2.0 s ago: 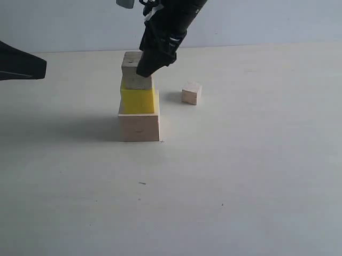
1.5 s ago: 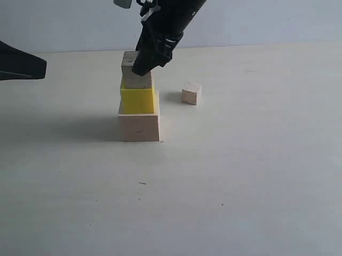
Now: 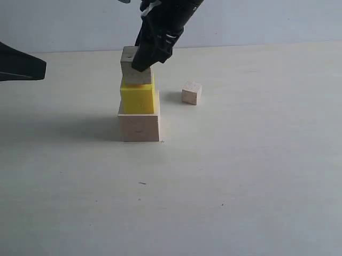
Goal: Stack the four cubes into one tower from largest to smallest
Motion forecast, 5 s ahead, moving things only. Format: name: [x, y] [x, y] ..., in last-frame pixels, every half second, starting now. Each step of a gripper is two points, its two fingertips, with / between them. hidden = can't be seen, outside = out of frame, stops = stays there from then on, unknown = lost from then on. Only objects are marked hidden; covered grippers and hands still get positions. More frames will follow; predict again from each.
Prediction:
robot's left gripper: [49, 72]/[49, 72] [49, 72]/[49, 72] [49, 72]/[49, 72] [49, 72]/[49, 72] [49, 71]/[49, 72] [49, 71]/[49, 72] [49, 71]/[49, 72] [49, 71]/[49, 72] [49, 71]/[49, 72] [48, 70]/[48, 70] [50, 85]/[51, 85]
robot's right gripper: [135, 69]/[138, 50] [134, 69]/[137, 50] [134, 71]/[137, 52] [131, 72]/[135, 53] [133, 72]/[137, 53] [132, 74]/[135, 55] [134, 74]/[137, 54] [134, 75]/[138, 53] [130, 77]/[138, 48] [135, 21]/outside [204, 4]/[204, 3]

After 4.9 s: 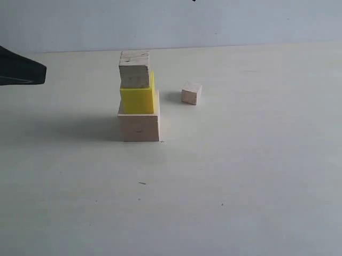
robot's left gripper: [49, 76]/[49, 76] [45, 76]/[46, 76] [43, 76]/[44, 76] [38, 78]/[38, 78] [36, 78]/[37, 78] [37, 79]/[37, 79] [37, 79]/[37, 79] [37, 79]/[37, 79] [36, 77]/[36, 77] [36, 76]/[36, 77] [33, 71]/[33, 71]
robot's right gripper: outside [241, 43]/[241, 43] [206, 74]/[213, 64] [198, 79]/[207, 66] [187, 42]/[201, 31] [184, 73]/[199, 63] [183, 78]/[197, 67] [198, 52]/[218, 41] [200, 58]/[225, 59] [260, 41]/[288, 42] [250, 71]/[276, 67]

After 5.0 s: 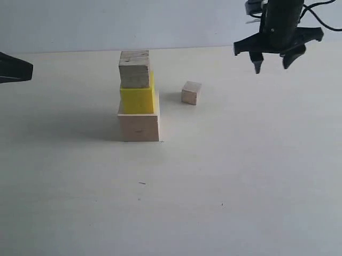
small wooden cube: [192, 93] [192, 93] [192, 93] [192, 93] [190, 93] [187, 94] [195, 100] [199, 103] stops
robot's left gripper: [33, 71]/[33, 71] [33, 72]/[34, 72] [36, 77]/[36, 77] stops
robot's right gripper: [255, 71]/[282, 66] [203, 61]/[217, 49] [192, 81]/[206, 72] [184, 85]/[195, 74] [186, 93]/[194, 84] [186, 95]/[192, 88] [214, 91]/[214, 90] [203, 80]/[205, 77] [190, 99]/[201, 86] [191, 95]/[204, 80] [188, 97]/[201, 81]

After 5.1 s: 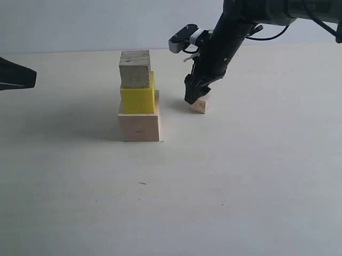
small wooden cube: [200, 103] [204, 105] [226, 47] [194, 23] [171, 11] [165, 10] [167, 10] [169, 10] [157, 18] [139, 18] [134, 24]
robot's left gripper: [37, 79]/[37, 79] [37, 79]/[37, 79] [38, 81]/[38, 81] [37, 77]/[37, 77] [40, 92]/[40, 92] [49, 95]/[49, 95] stops
robot's right gripper: [188, 103]/[202, 87] [198, 105]/[206, 94] [221, 40]/[232, 36] [200, 14]/[208, 9] outside [147, 11]/outside [135, 14]/[141, 1] [156, 12]/[167, 2] outside [117, 8]/outside [123, 16]/outside

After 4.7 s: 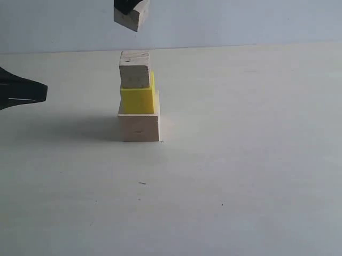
small wooden cube: [131, 14] [135, 31] [137, 40] [135, 40] [136, 40] [138, 27] [141, 13] [141, 18] [139, 28] [138, 38] [135, 40]
robot's right gripper: [119, 11]/outside [121, 23]/[128, 3] [130, 46]/[134, 26] [127, 47]/[130, 26] [128, 47]/[130, 26] [136, 43]/[138, 22] [134, 13]/outside [124, 23]/[129, 4] [127, 38]/[133, 19] [131, 44]/[134, 24] [127, 44]/[130, 24]

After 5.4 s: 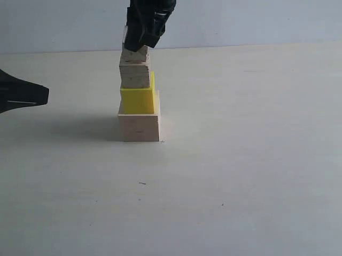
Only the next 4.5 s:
robot's right gripper: [128, 49]/[130, 29] [128, 50]/[131, 30] [127, 50]/[129, 30] [127, 50]/[130, 30] [126, 50]/[129, 30] [126, 50]/[129, 30] [126, 53]/[129, 27] [127, 53]/[131, 27] [129, 51]/[135, 26] [131, 20]/outside

